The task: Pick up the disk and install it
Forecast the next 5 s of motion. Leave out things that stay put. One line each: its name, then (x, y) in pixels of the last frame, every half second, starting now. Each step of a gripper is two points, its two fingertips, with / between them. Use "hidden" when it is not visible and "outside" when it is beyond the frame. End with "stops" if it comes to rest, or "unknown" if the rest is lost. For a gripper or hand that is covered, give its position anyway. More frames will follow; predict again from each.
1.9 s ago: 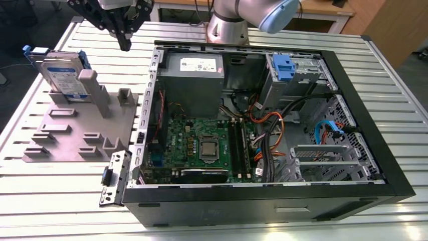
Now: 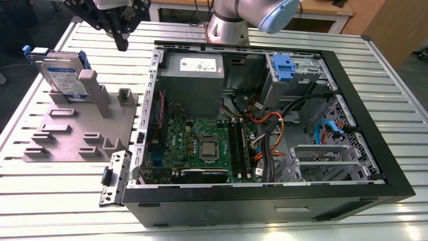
gripper: (127, 49)/(127, 49) (126, 49)/(126, 49) (124, 49)/(124, 49) (123, 49)/(122, 49) (121, 48)/(121, 48) (121, 48)/(120, 48) (118, 47)/(117, 47) stops

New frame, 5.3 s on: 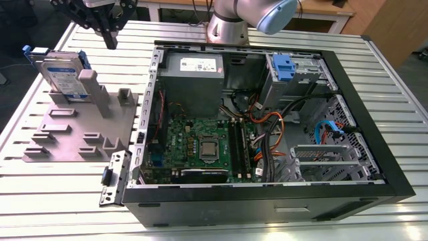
gripper: (116, 47)/(116, 47) (116, 47)/(115, 47) (114, 47)/(114, 47) (114, 47)/(114, 47) (113, 47)/(112, 47) (111, 47)/(111, 47) (110, 47)/(110, 47) (109, 47)/(109, 47) stops

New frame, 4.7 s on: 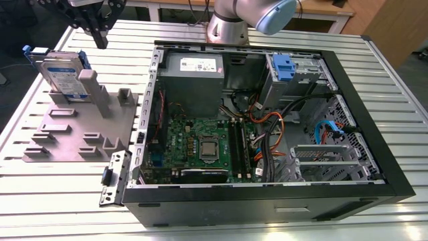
gripper: (107, 47)/(106, 47) (106, 47)/(105, 47) (104, 47)/(104, 47) (103, 47)/(103, 47) (103, 47)/(103, 47) (102, 47)/(102, 46) (100, 46)/(99, 46) (98, 46)/(98, 46) (96, 45)/(96, 45) (93, 45)/(92, 45) (87, 44)/(86, 44)

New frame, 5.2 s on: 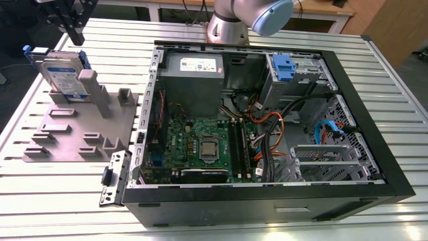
gripper: (84, 44)/(84, 44) (79, 44)/(78, 44) (72, 44)/(71, 44) (62, 45)/(61, 45) (53, 45)/(52, 45) (46, 45)/(46, 45) (42, 45)/(42, 45) (38, 45)/(38, 45) stops

